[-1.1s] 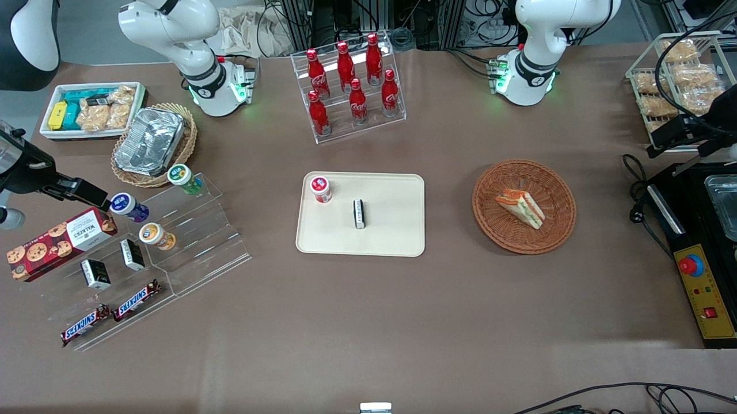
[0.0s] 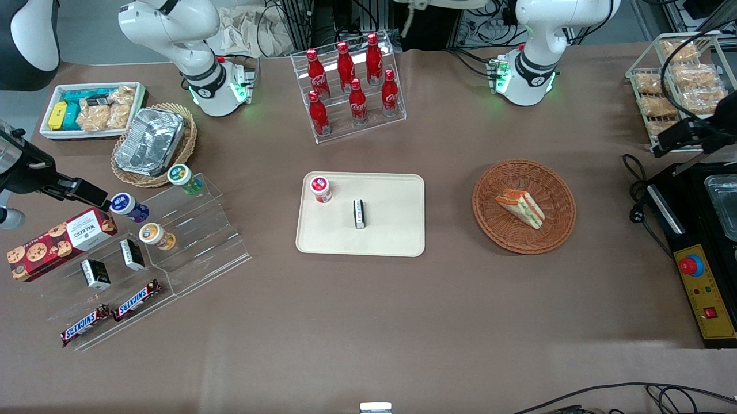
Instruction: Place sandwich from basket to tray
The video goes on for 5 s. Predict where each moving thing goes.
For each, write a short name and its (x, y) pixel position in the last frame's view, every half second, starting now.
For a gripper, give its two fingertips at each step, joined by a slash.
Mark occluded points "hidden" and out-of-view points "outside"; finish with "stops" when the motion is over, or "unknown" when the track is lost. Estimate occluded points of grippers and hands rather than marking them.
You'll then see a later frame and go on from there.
wrapped triangular sandwich: (522, 207) (522, 207) (522, 207) (522, 207) (522, 207) (522, 207) (523, 206) (539, 196) (555, 185) (551, 174) (517, 178)
gripper: (656, 153)/(699, 150) (618, 154)/(657, 153) (568, 172)/(603, 165) (537, 193)/(563, 175) (521, 212)/(538, 189) (518, 216)/(532, 193) (521, 208)/(527, 199) (539, 190)/(543, 185) (558, 184)/(562, 180) (555, 168)/(561, 165) (516, 170)/(522, 169)

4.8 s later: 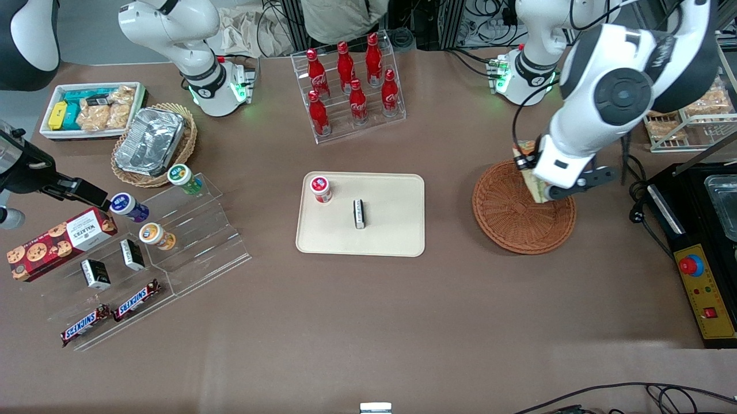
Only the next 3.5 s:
wrapped triangular sandwich: (536, 171) (487, 189) (434, 202) (408, 216) stops
gripper: (531, 166)/(538, 164) (480, 178)/(487, 177) (426, 191)/(432, 191) (404, 208)/(409, 208) (400, 214)/(414, 215) (406, 218)/(439, 216) (492, 209)/(531, 206) (584, 198)/(629, 196)

